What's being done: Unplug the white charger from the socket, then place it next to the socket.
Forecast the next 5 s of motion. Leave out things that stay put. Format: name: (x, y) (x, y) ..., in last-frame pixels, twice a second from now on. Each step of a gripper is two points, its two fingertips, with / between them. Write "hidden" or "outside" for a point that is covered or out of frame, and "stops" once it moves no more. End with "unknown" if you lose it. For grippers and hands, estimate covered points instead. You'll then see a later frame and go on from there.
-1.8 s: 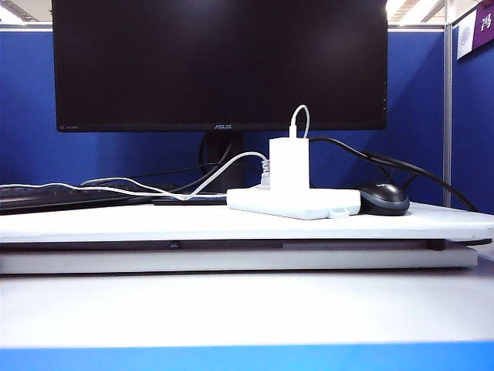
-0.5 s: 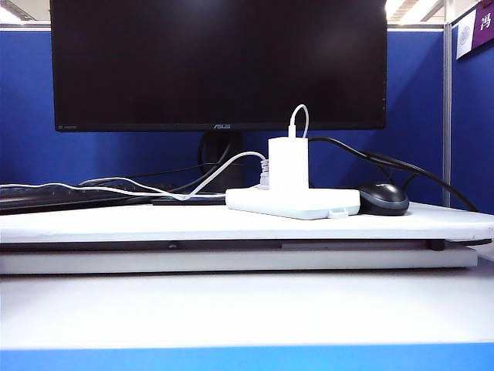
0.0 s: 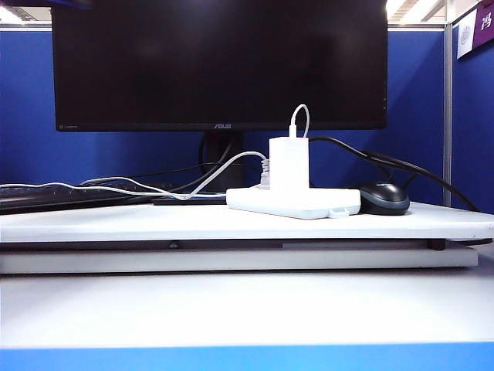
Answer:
robot's left gripper: (92, 7)/(92, 7) (167, 30)/(167, 30) (207, 76)/(207, 76) (209, 88)/(209, 88) (217, 112)/(217, 112) (233, 141)/(233, 141) (247, 153)/(247, 153) (260, 157)/(260, 157) (263, 183)/(263, 183) (266, 186)/(266, 186) (279, 189)/(279, 189)
robot's right gripper: outside (319, 47)/(321, 48) (304, 104)/(310, 106) (274, 124)/(318, 140) (256, 150)/(301, 162) (265, 153)/(299, 162) (272, 156)/(294, 161) (279, 156)/(300, 160) stops

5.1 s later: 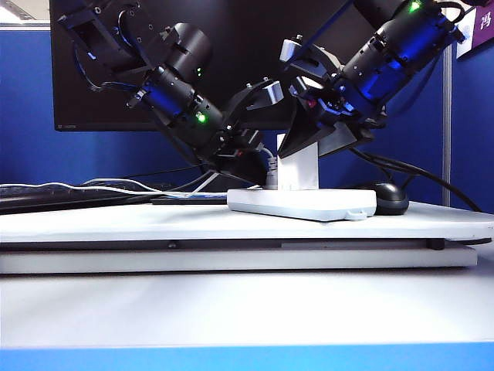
white charger: (298, 162) (298, 159) (299, 157) (299, 155) (299, 151) (300, 145) (299, 143) (299, 140) (298, 138) (301, 134) (304, 144)
white power strip: (302, 203) (303, 200) (304, 198) (304, 196) (305, 192) (306, 187) (307, 184) (307, 182) (308, 180) (310, 176) (312, 186)
robot's left gripper: (278, 189)/(278, 189) (280, 189)/(280, 189) (281, 189)/(281, 189) (282, 189)/(282, 189) (283, 189)/(283, 189) (284, 186)/(284, 186) (288, 191)/(288, 191) (289, 190)/(289, 190) (288, 191)/(288, 191) (290, 190)/(290, 190) (295, 189)/(295, 189)
robot's right gripper: (277, 152)/(297, 157) (278, 150)/(299, 154) (276, 145)/(298, 151) (277, 143)/(299, 148) (277, 139)/(299, 144) (278, 131)/(300, 137) (277, 130)/(299, 136) (279, 127)/(302, 133) (275, 125)/(297, 130) (277, 117)/(299, 122) (281, 123)/(304, 129)

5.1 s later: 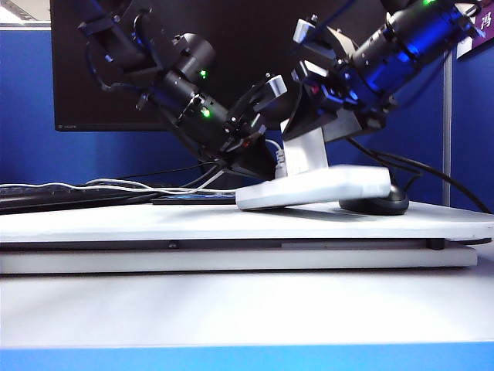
white charger: (304, 145) (295, 130) (297, 119) (302, 120) (310, 108) (313, 95) (294, 83) (260, 89) (220, 118) (222, 150) (224, 177)
white power strip: (313, 188) (313, 206) (316, 206) (311, 206) (291, 205) stops
robot's left gripper: (295, 189)/(295, 189) (286, 187)/(286, 187) (295, 178)/(295, 178) (296, 162)/(296, 162) (281, 130)/(281, 130) (260, 112)/(260, 112) (237, 61)/(237, 61) outside outside outside outside
robot's right gripper: (283, 129)/(305, 135) (276, 106)/(298, 112) (279, 106)/(301, 111) (283, 110)/(305, 115) (291, 96)/(313, 100) (295, 83)/(318, 88) (278, 67)/(299, 79) (247, 61)/(269, 77) (201, 104)/(224, 120) (197, 139)/(242, 164) (194, 104)/(238, 131)

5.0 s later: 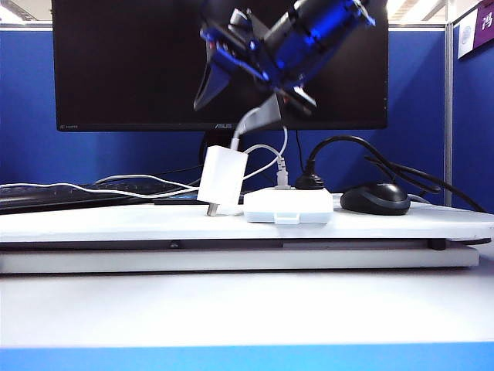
white charger: (223, 176) (234, 183) (235, 184) (233, 185) (229, 186) (228, 186) (212, 190) (204, 197) stops
robot's right gripper: (194, 106)/(238, 133) (217, 136)/(266, 157) (227, 156)/(277, 176) (235, 177)/(237, 178) (218, 135)/(220, 136) (244, 158)/(246, 159) (220, 156)/(223, 157) outside outside outside outside

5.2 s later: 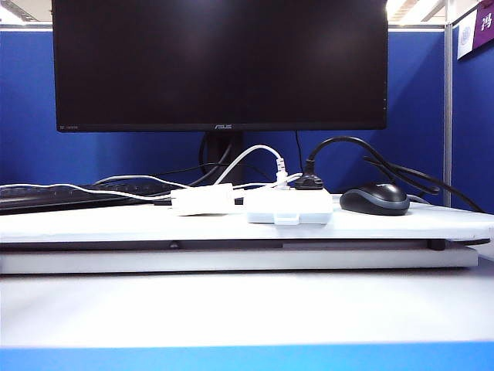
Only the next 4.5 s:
robot's left gripper: outside outside outside (4, 208)/(4, 208) (4, 208)/(4, 208) (4, 208)/(4, 208) outside outside outside outside

